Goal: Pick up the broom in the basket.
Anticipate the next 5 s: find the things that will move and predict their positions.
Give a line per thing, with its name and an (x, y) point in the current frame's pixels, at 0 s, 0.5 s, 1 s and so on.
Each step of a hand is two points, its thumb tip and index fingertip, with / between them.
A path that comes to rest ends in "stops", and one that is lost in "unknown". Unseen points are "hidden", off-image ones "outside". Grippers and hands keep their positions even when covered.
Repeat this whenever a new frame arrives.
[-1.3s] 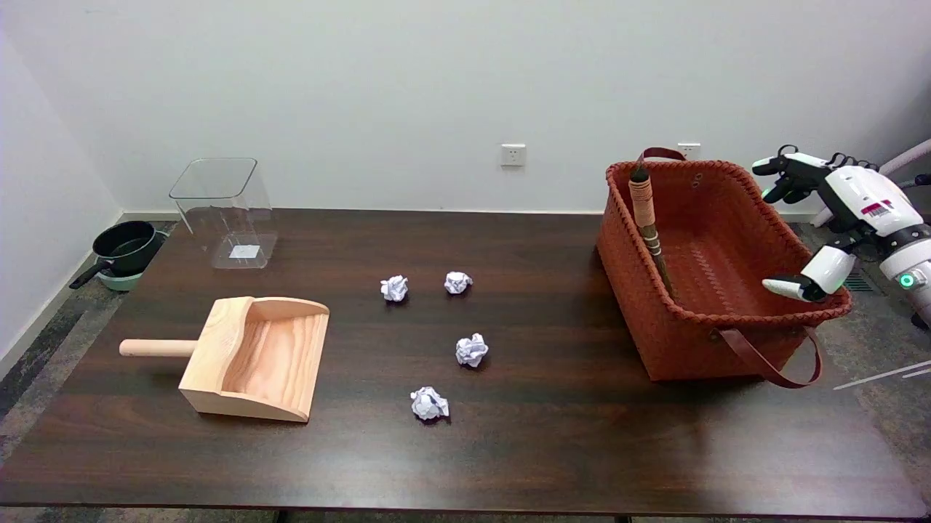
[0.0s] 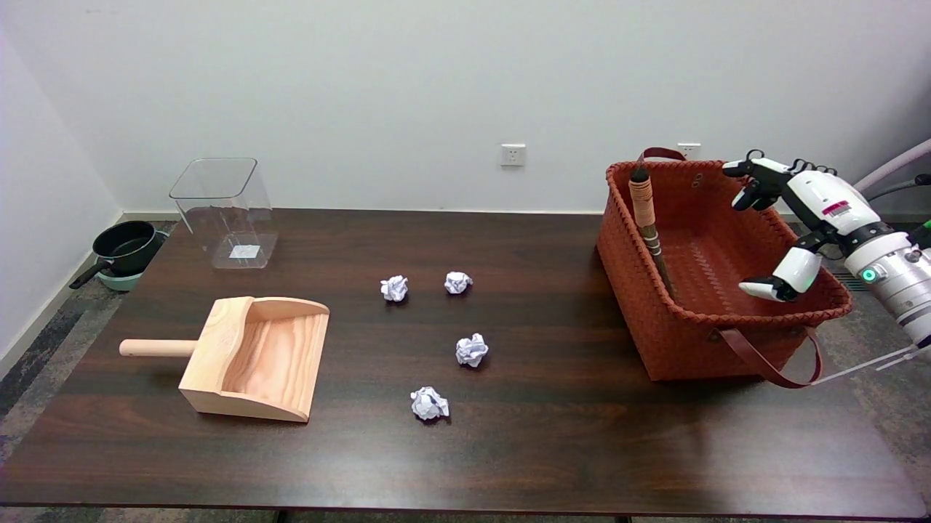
white five-fingered robot hand: (740, 286)/(724, 169) (727, 275)/(726, 134) (714, 238)/(742, 97) (690, 225)/(709, 112) (664, 214)/(675, 124) (636, 211)/(641, 126) (614, 211)/(620, 130) (597, 205)/(610, 146) (597, 197)/(610, 165) (600, 190)/(614, 167) (602, 184)/(619, 170)

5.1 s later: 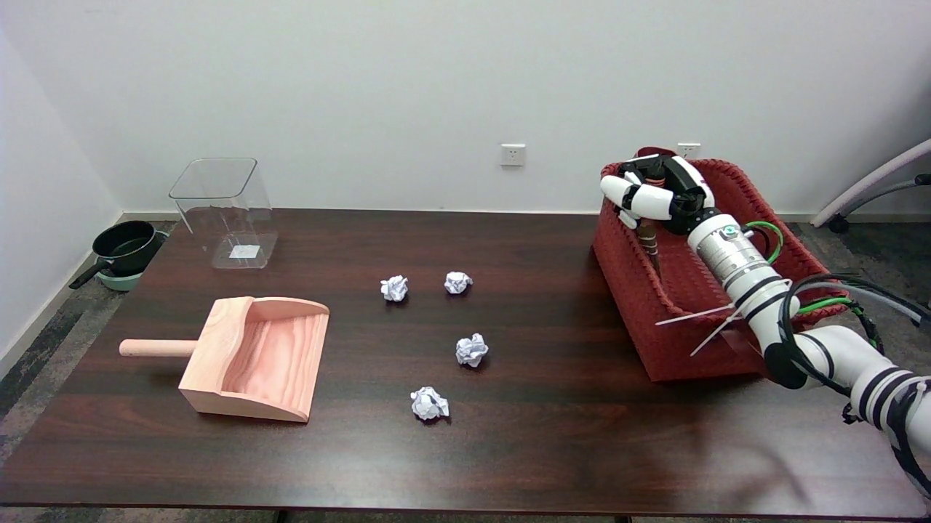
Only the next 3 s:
small straw broom: (653, 257) (659, 241) (665, 225) (671, 192) (677, 155) (682, 118) (659, 113)
white five-fingered robot hand: (602, 183)/(620, 170) (615, 164)/(634, 151) (629, 145)/(647, 133) (635, 110)/(656, 96) (641, 71)/(663, 56) (646, 32)/(671, 15) (618, 31)/(643, 12)

